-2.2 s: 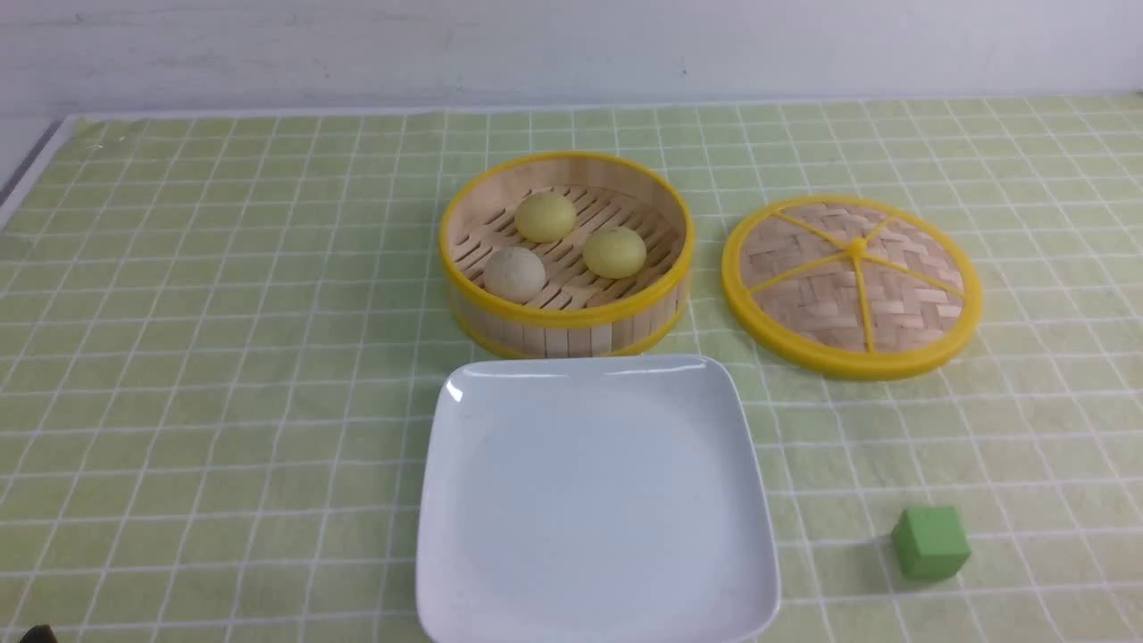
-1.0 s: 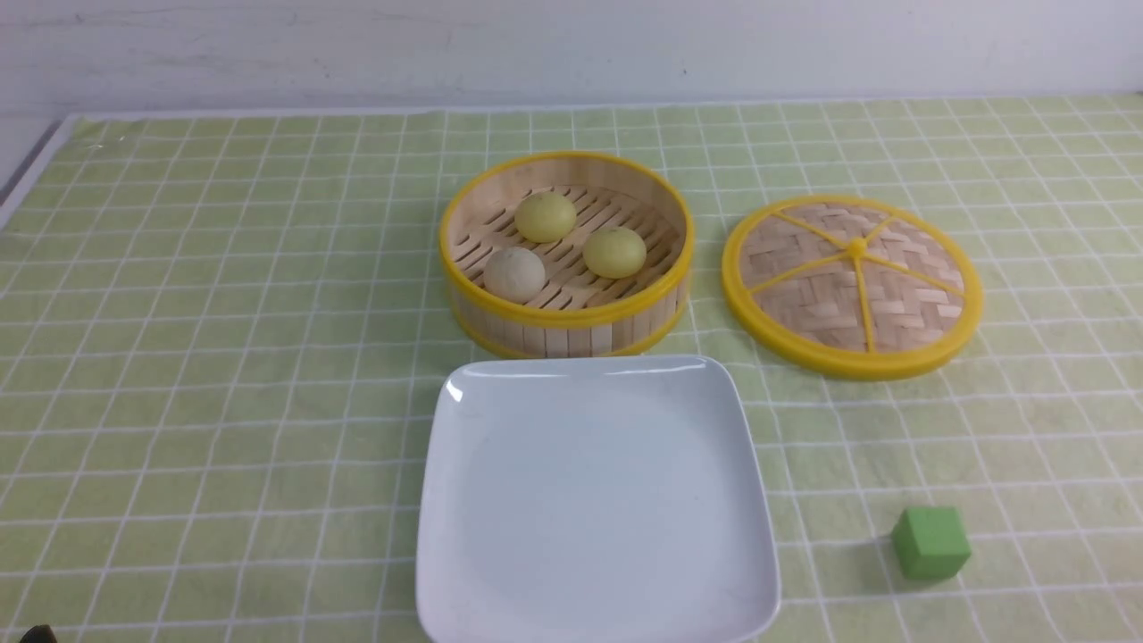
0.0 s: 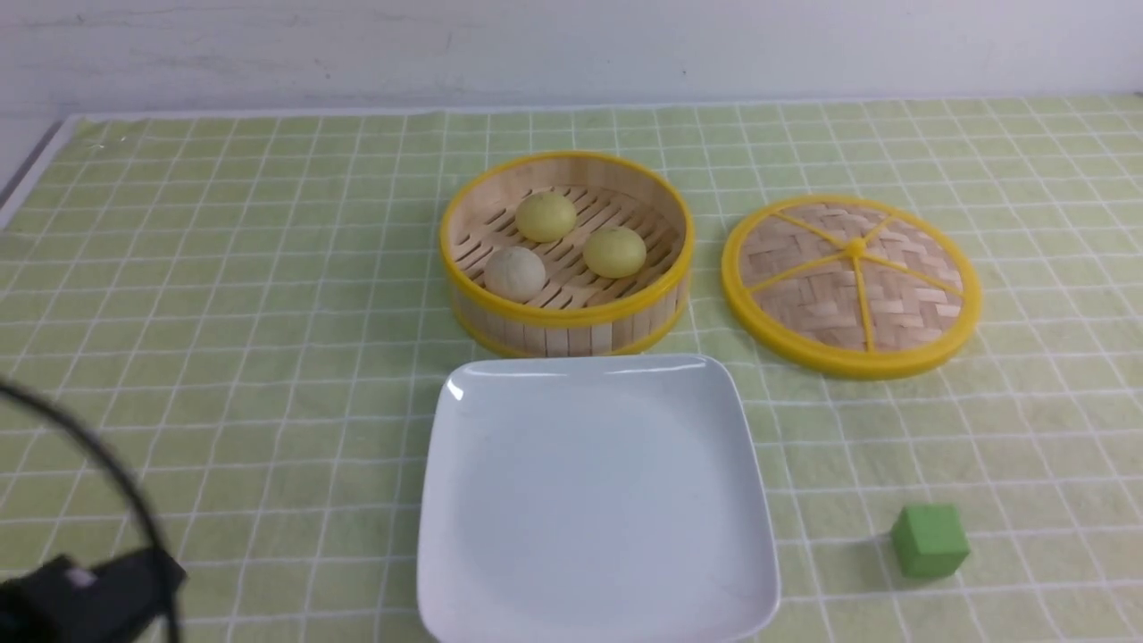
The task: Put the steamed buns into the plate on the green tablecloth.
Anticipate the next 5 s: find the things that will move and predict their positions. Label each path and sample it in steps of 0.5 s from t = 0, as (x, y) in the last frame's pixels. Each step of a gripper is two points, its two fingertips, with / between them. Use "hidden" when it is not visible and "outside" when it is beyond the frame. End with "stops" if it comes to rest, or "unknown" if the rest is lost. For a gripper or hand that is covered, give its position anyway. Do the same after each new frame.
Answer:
yellow steamed bun: (614, 252) (614, 252) (614, 252) (622, 273) (660, 379) (680, 446) stops
white steamed bun: (514, 273) (514, 273) (514, 273) (514, 273) (514, 273) (514, 273) (514, 273) (514, 273) (512, 272) (472, 241) (476, 318)
robot's left gripper: (145, 564)/(145, 563) (247, 608)/(248, 607) (234, 589)/(257, 577) (225, 593)/(267, 571) (223, 598)/(266, 577) (216, 595)/(259, 575) (258, 448)/(268, 444) (455, 246)/(478, 242) (490, 265)/(533, 261) (447, 158)/(451, 158) (510, 413)/(534, 416)
robot's right gripper: outside (880, 510)/(882, 510) (641, 283)/(663, 275) (596, 253)/(631, 236) (654, 211)/(658, 209) (657, 441)/(689, 428) (769, 273)/(791, 265) (1026, 567)/(1026, 567) (1025, 621)/(1025, 621) (1037, 631)/(1038, 630) (1016, 589)/(1019, 587)

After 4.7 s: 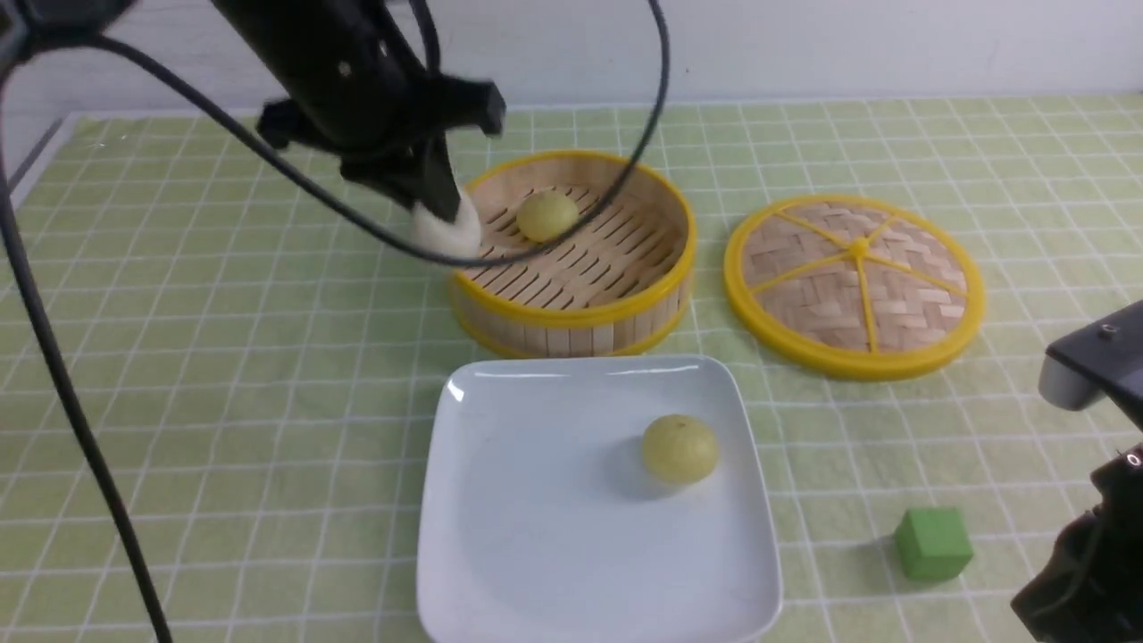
white steamed bun: (446, 221) (495, 382) (514, 446) (514, 446) (514, 446) (514, 446) (514, 446) hidden hidden hidden (514, 446)
yellow steamed bun: (545, 216) hidden (545, 216) (543, 217) (524, 188) (498, 95) (514, 557) stops
robot's left gripper: (444, 216)/(448, 216) (488, 389)/(546, 395) (523, 199)/(524, 198) (519, 204)/(574, 194) (548, 241)/(554, 240) (492, 120)/(495, 120) (495, 561)/(515, 562) (472, 514)/(559, 518) (464, 508)/(545, 514) (470, 511)/(530, 516) (484, 507)/(485, 507)
robot's right gripper: (1033, 617)/(1035, 615) (1018, 586)/(1021, 584) (1020, 574)/(1025, 570) (1012, 564)/(1020, 559) (1011, 566)/(1020, 559) (1019, 584)/(1032, 576) (1017, 595)/(1030, 586) outside outside outside outside

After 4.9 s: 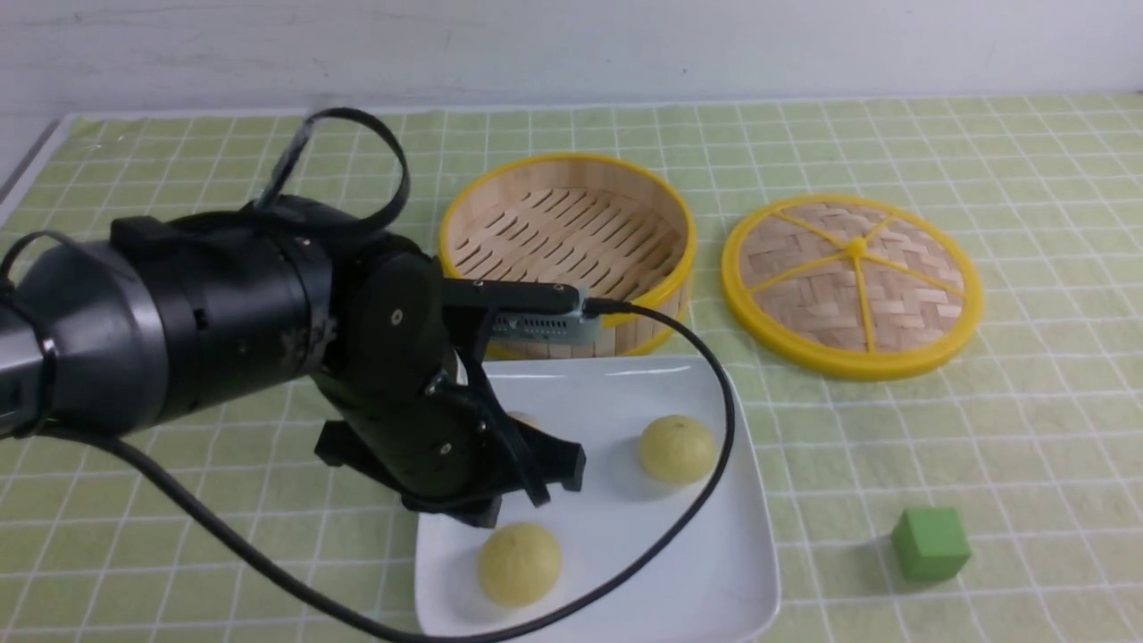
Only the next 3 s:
robot's left gripper: (488, 509)/(489, 510) (394, 416)/(394, 416) (295, 533)/(296, 533) (289, 578)/(292, 579) (67, 605)/(73, 605) outside outside

